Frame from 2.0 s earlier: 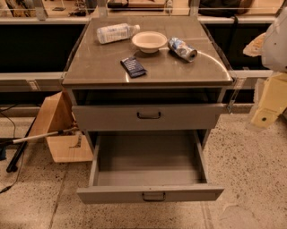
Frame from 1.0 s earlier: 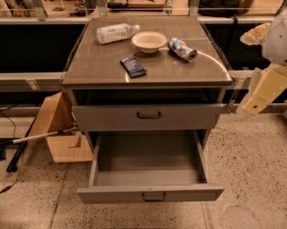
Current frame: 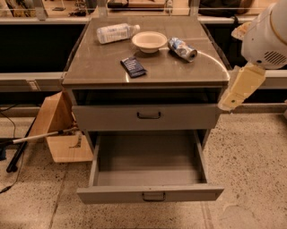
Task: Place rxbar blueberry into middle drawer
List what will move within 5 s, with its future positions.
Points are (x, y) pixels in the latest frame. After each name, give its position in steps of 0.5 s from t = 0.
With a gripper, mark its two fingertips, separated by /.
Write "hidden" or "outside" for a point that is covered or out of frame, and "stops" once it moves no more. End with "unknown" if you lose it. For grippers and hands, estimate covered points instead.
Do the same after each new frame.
robot gripper with yellow fingers: (222, 108)/(233, 34) (216, 105)/(228, 36) (210, 102)/(223, 38) (201, 92)/(216, 33) (194, 83)/(209, 25) (182, 79)/(200, 27) (170, 74)/(189, 29) (162, 71)/(182, 30) (154, 68)/(174, 30) (151, 65)/(174, 30) (148, 62)/(173, 30)

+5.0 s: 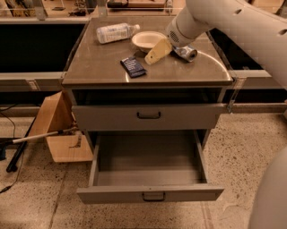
robot gripper with yellow fingers: (148, 62)/(173, 30) (146, 60)/(173, 30) (141, 60)/(169, 30) (137, 63)/(165, 34) (131, 64)/(159, 36) (123, 65)/(151, 37) (113, 66)/(141, 38) (108, 70)/(140, 42) (111, 74)/(146, 47) (115, 76)/(152, 50) (116, 75)/(152, 50)

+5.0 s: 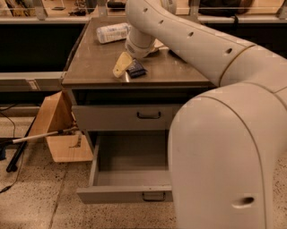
robot gripper with yellow fingers: (116, 75)/(152, 50) (119, 74)/(154, 52) (120, 74)/(154, 53) (120, 79)/(154, 57) (120, 79)/(151, 60) (122, 76)/(146, 62) (126, 72)/(138, 65) (126, 72)/(138, 65) (127, 72)/(138, 65) (127, 72)/(138, 65) (132, 70)/(140, 63)

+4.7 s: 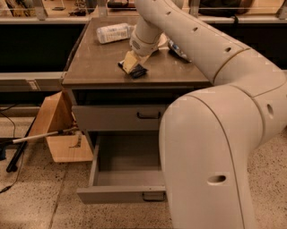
dark blue rxbar packet: (133, 68) (138, 65) (142, 67) (146, 72) (148, 77) (149, 82) (151, 86) (153, 98) (156, 107) (159, 116) (161, 124)
robot gripper with yellow fingers: (127, 72)/(138, 65) (134, 70)/(141, 62) (141, 73)/(144, 63) (147, 80)/(147, 66) (149, 86)/(148, 70) (150, 90)/(149, 75) (152, 95)/(150, 80) (154, 108)/(152, 90) (155, 117)/(156, 100) (158, 126)/(160, 109) (160, 134)/(162, 118)

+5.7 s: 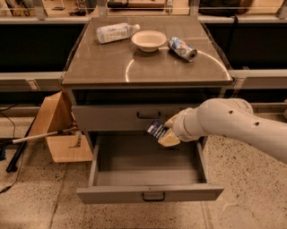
dark blue rxbar packet: (163, 134) (166, 145) (167, 151) (168, 156) (169, 159) (171, 160) (171, 161) (172, 163) (172, 165) stops
robot gripper with yellow fingers: (161, 144)/(164, 128) (164, 153)/(167, 139) (165, 159)/(169, 146) (165, 164)/(169, 151) (166, 166)/(171, 154) (168, 167)/(173, 155) (168, 168)/(173, 157) (168, 169)/(173, 159) (169, 171)/(174, 160) stops

